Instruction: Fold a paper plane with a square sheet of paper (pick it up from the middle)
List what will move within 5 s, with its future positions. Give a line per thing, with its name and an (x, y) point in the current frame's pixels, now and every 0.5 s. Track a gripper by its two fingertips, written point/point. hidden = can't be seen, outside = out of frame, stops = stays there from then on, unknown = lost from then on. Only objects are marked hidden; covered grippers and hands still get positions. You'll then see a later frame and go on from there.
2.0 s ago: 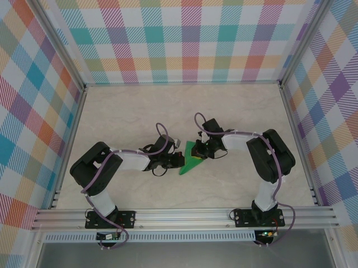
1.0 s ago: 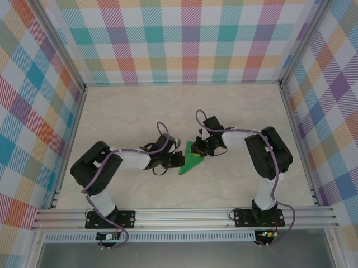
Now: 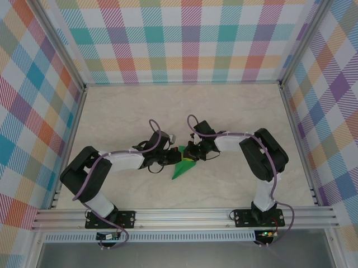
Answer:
green folded paper: (185, 160) (185, 160) (183, 160) (183, 160) (183, 160) (183, 160) (183, 160) (183, 160) (181, 160) (178, 155) (177, 155)
robot's left gripper: (181, 158)/(181, 158) (180, 161)/(181, 161) (179, 163)/(179, 163) (179, 163)/(179, 163) (178, 163)/(178, 163) (178, 163)/(178, 163) (178, 163)/(178, 163) (178, 163)/(178, 163) (177, 163)/(177, 163) (176, 156)/(177, 156) (174, 161)/(175, 161)
robot's right gripper: (183, 158)/(185, 158) (182, 157)/(184, 157) (182, 156)/(184, 157) (182, 157)/(183, 158) (196, 140)/(197, 141) (184, 149)/(185, 149) (191, 145)/(192, 145) (184, 145)/(185, 146) (182, 156)/(183, 156) (177, 149)/(178, 150) (177, 148)/(178, 149)

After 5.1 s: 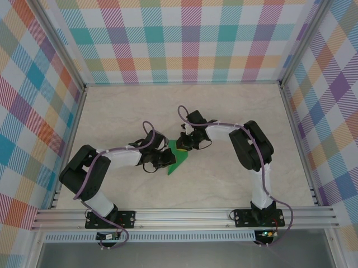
robot's left gripper: (174, 162)/(175, 162) (174, 164)/(175, 163) (175, 163)/(176, 163) (174, 166)/(175, 165) (174, 167)/(176, 166) (175, 168)/(177, 167) (176, 169)/(176, 169) (173, 174)/(173, 174) (169, 178)/(170, 178) (173, 166)/(173, 166) (173, 164)/(173, 164)

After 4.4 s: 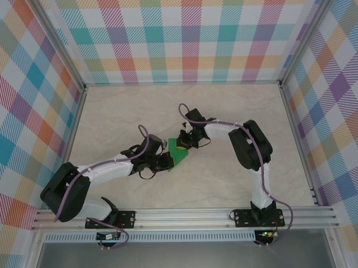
robot's left gripper: (173, 164)/(173, 164) (173, 164)/(173, 164) (171, 167)/(171, 167) (171, 169)/(171, 168) (171, 169)/(171, 169) (170, 169)/(170, 169) (170, 170)/(170, 170) (169, 170)/(169, 170) (168, 157)/(174, 155) (158, 156)/(169, 152) (148, 155)/(164, 146)
robot's right gripper: (178, 147)/(179, 147) (179, 148)/(180, 149) (173, 154)/(174, 155) (173, 157)/(174, 157) (173, 157)/(174, 157) (172, 161)/(172, 162) (180, 146)/(181, 146) (191, 133)/(193, 134) (184, 144)/(190, 147) (176, 148)/(181, 150) (173, 148)/(175, 150)

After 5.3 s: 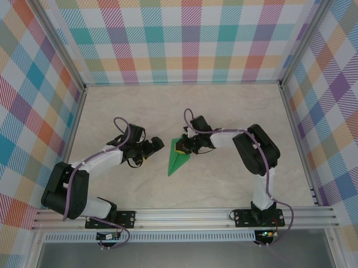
green folded paper: (178, 154) (170, 138) (166, 133) (163, 130) (161, 128) (161, 131) (161, 134) (151, 137) (134, 135) (150, 132) (158, 137)
robot's left gripper: (146, 157)/(161, 147) (147, 151)/(158, 139) (154, 141)/(161, 129) (152, 147)/(159, 134) (156, 138)/(158, 130) (156, 134)/(157, 132) (156, 137)/(156, 136) (149, 142)/(149, 142) (131, 140)/(132, 140) (154, 138)/(155, 138) (160, 144)/(164, 146)
robot's right gripper: (174, 150)/(175, 151) (168, 133)/(169, 134) (162, 125)/(163, 126) (161, 121)/(161, 122) (159, 123)/(159, 124) (159, 125)/(159, 126) (159, 125)/(161, 129) (169, 124)/(178, 130) (184, 128)/(198, 133) (198, 133)/(212, 139) (206, 136)/(221, 142)

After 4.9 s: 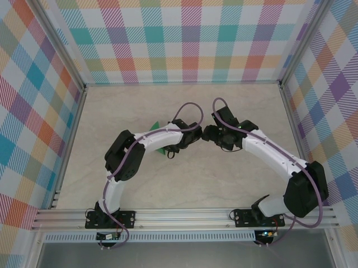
green folded paper: (157, 137) (159, 140) (161, 143) (160, 143) (161, 145) (165, 148) (167, 151) (166, 151) (168, 151) stops
robot's left gripper: (160, 143)/(163, 144) (156, 141)/(170, 144) (128, 142)/(145, 136) (111, 150)/(128, 139) (118, 153)/(134, 142) (123, 154)/(139, 143) (129, 156)/(143, 144) (132, 159)/(145, 146) (141, 159)/(151, 148) (152, 160)/(159, 152) (159, 161)/(163, 156)
robot's right gripper: (206, 136)/(221, 142) (206, 135)/(221, 142) (181, 140)/(192, 142) (152, 153)/(160, 154) (154, 152)/(162, 152) (164, 160)/(171, 158) (167, 154)/(174, 154) (165, 156)/(171, 157) (167, 156)/(173, 157) (170, 155)/(176, 158) (172, 154)/(176, 157)

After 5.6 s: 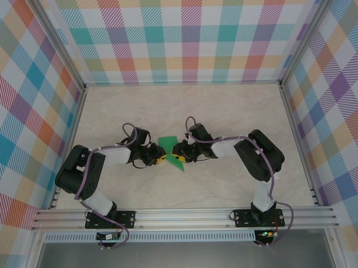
robot's left gripper: (164, 158)/(166, 156) (167, 154)/(167, 154) (169, 151)/(169, 151) (169, 152)/(169, 151) (169, 152)/(169, 152) (168, 152)/(170, 150) (152, 145)/(158, 138) (156, 156)/(160, 152) (163, 156)/(166, 153) (167, 159)/(169, 157) (171, 155)/(172, 153)
robot's right gripper: (172, 154)/(177, 157) (173, 146)/(183, 146) (175, 164)/(183, 155) (171, 161)/(177, 153) (171, 157)/(174, 152) (172, 154)/(174, 152) (174, 151)/(175, 150) (173, 157)/(174, 157) (174, 159)/(176, 159) stops

